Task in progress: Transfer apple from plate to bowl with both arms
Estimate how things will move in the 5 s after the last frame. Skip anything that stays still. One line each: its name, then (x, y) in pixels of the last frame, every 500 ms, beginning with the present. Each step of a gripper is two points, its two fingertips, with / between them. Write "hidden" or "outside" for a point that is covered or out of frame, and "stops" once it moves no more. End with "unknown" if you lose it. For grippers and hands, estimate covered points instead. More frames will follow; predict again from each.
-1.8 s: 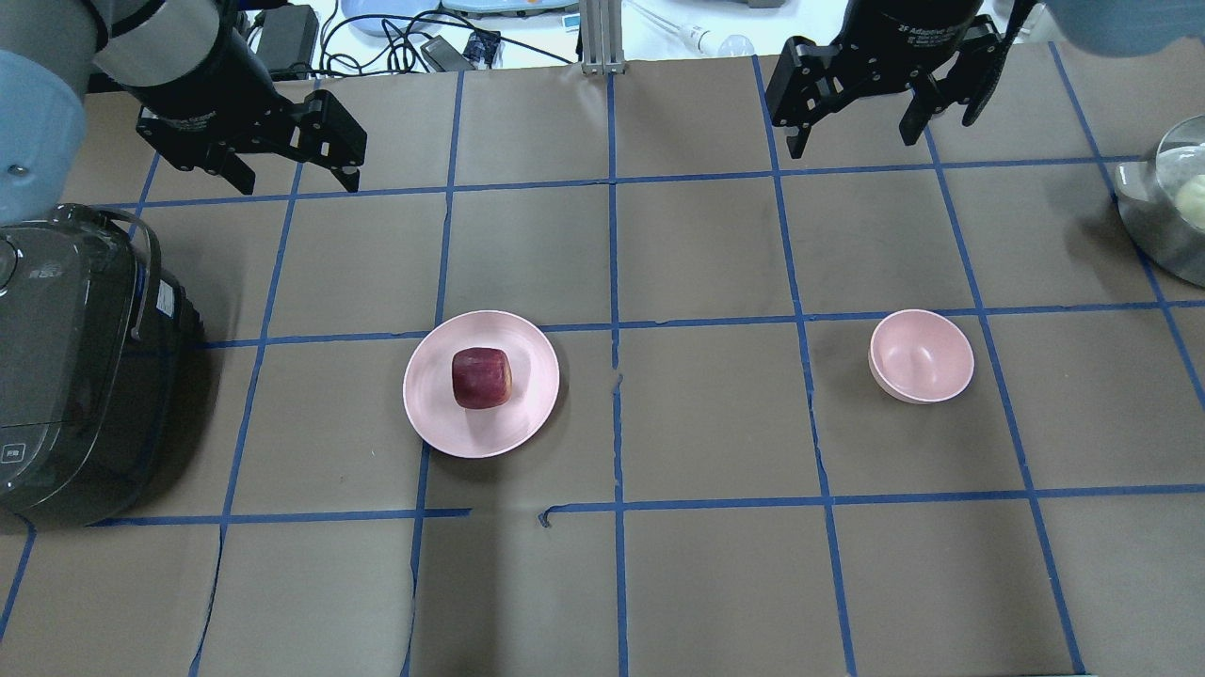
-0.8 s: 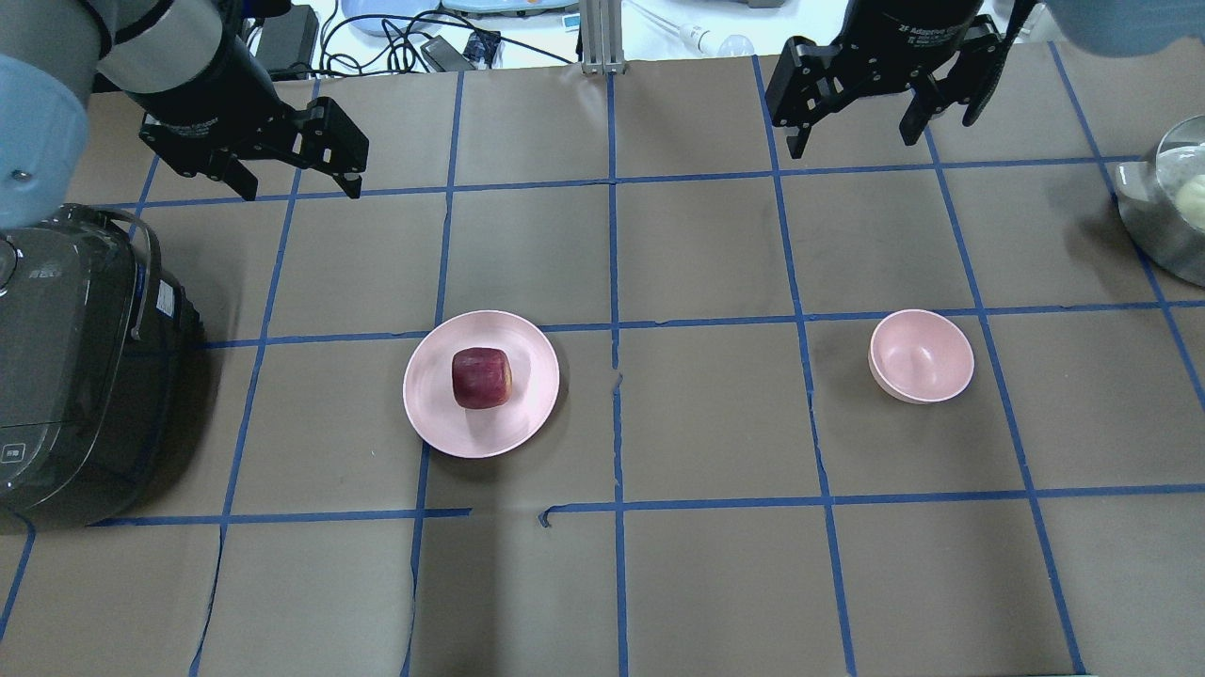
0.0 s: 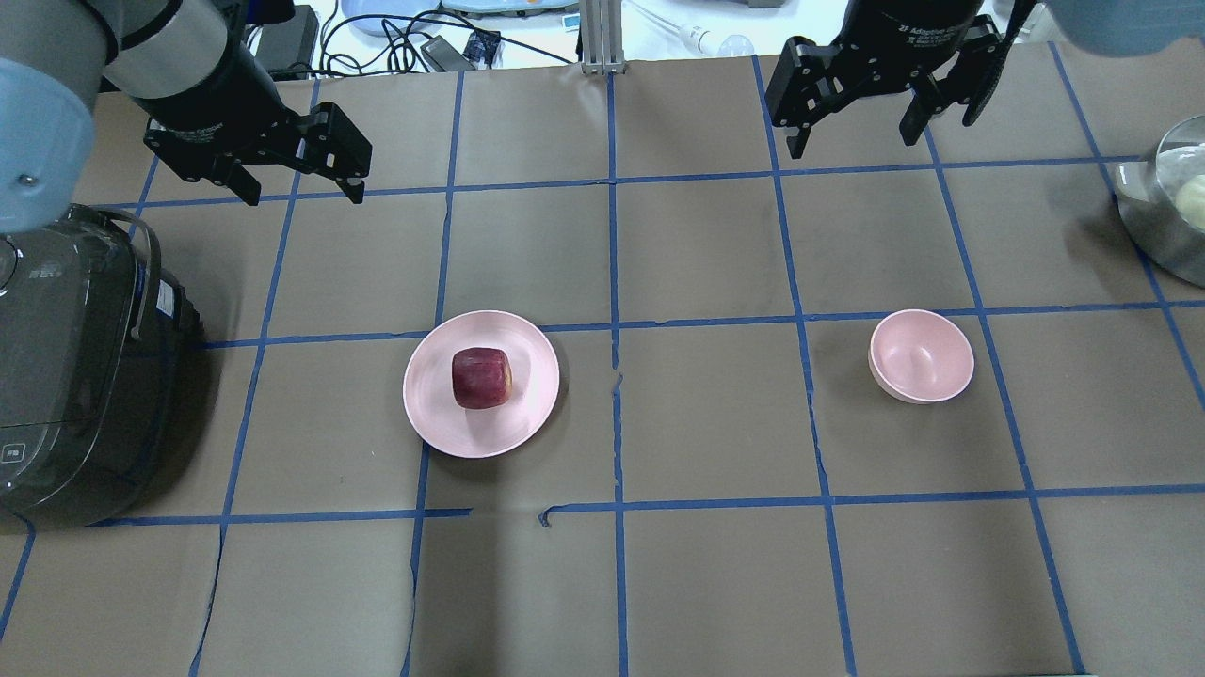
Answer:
red apple: (480, 378) (480, 378) (480, 378) (480, 378) (480, 378) (480, 378) (480, 378) (482, 375) (465, 323) (466, 277) (471, 267)
robot's left gripper: (262, 198)/(358, 195) (262, 198)/(357, 196) (272, 203)/(365, 200) (352, 262)/(438, 253) (434, 334)/(508, 322) (454, 363)/(525, 355) (454, 372)/(524, 365) (459, 375)/(515, 370) (444, 321)/(496, 316) (442, 274)/(497, 268) (446, 265)/(501, 257)
robot's right gripper: (798, 148)/(902, 137) (798, 148)/(902, 137) (798, 148)/(902, 137) (798, 148)/(901, 137) (797, 149)/(901, 139) (797, 156)/(900, 146) (844, 193)/(943, 184) (945, 273)/(1031, 272) (926, 339)/(995, 341) (932, 361)/(962, 361) (943, 345)/(948, 345)

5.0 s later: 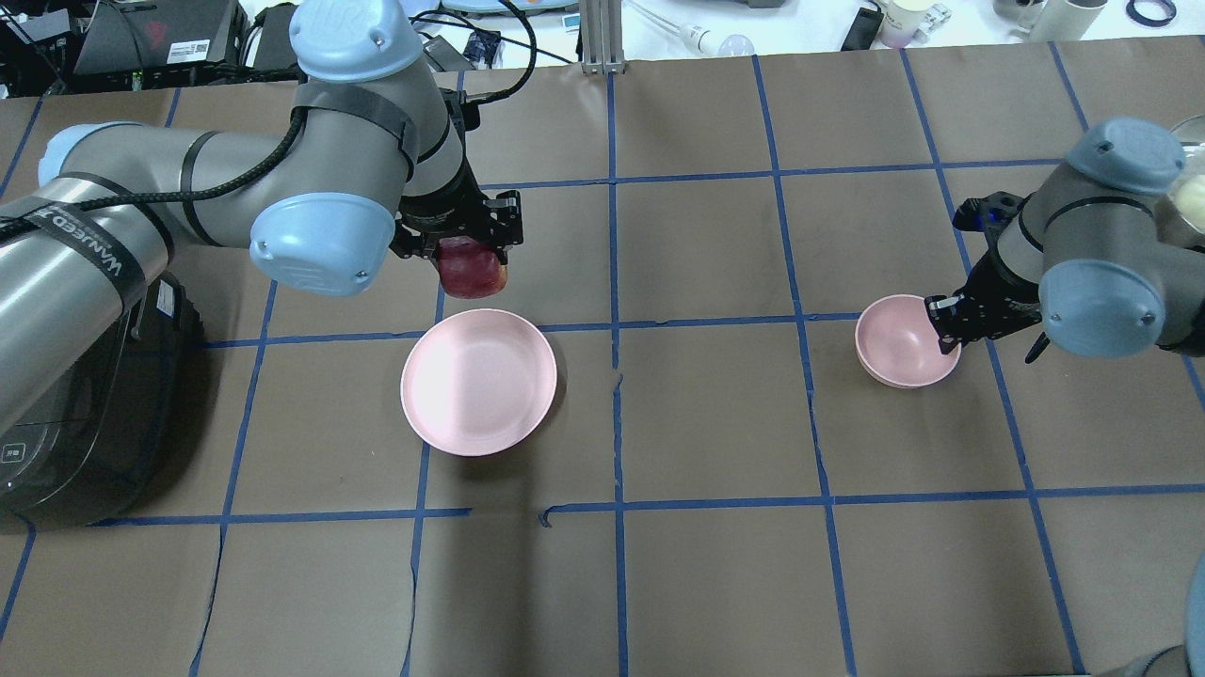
red apple: (471, 267) (473, 269) (475, 271) (495, 279) (576, 307) (657, 335) (720, 366) (732, 381) (728, 384) (723, 379) (719, 374)
small pink bowl: (907, 340) (839, 349) (770, 357) (718, 363) stops
robot's left gripper: (446, 265)/(501, 258) (451, 266)/(506, 258) (451, 269)/(506, 261) (454, 271)/(509, 264) (507, 285)/(562, 276) (618, 328)/(672, 312) (698, 367)/(749, 350) (705, 384)/(755, 368) (696, 384)/(748, 369) (684, 370)/(746, 356) (602, 319)/(674, 305)
robot's right gripper: (946, 346)/(950, 346) (855, 341)/(858, 341) (771, 362)/(774, 362) (754, 364)/(762, 365) (770, 287)/(837, 288) (841, 199)/(938, 194) (863, 149)/(969, 142) stops

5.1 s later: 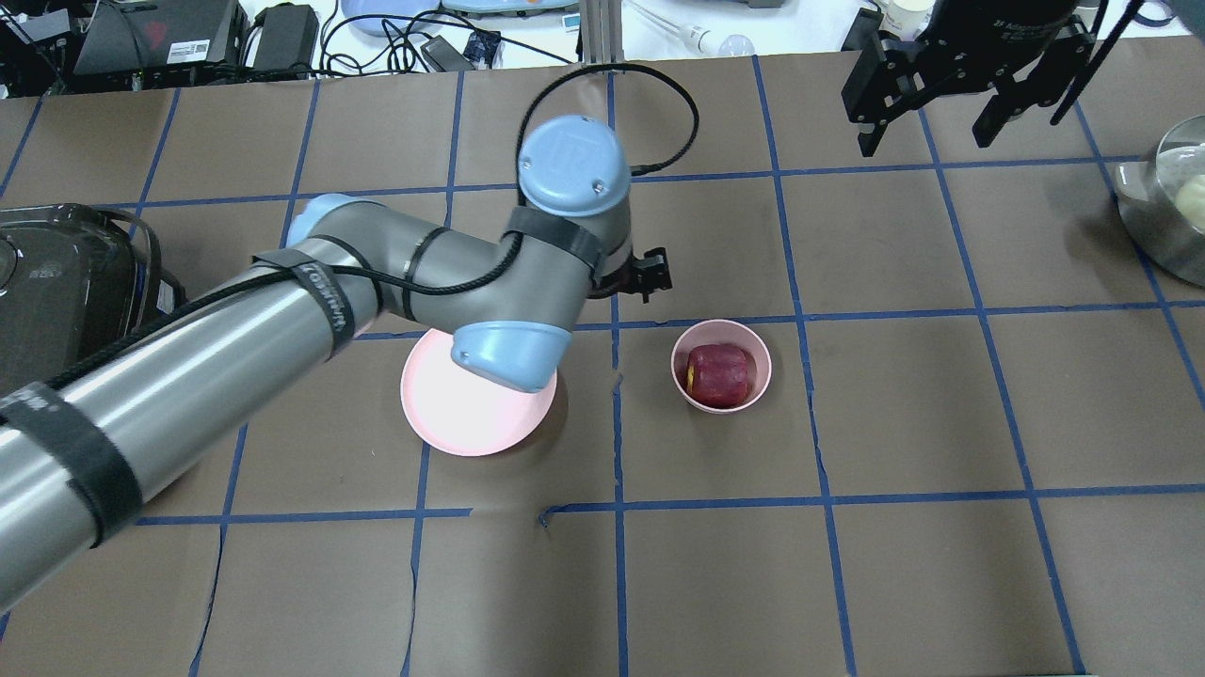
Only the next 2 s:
robot's left gripper: (566, 306)/(638, 294) (373, 278)/(453, 272) (275, 227)/(369, 219) (265, 220)/(362, 211) (263, 214)/(361, 205)

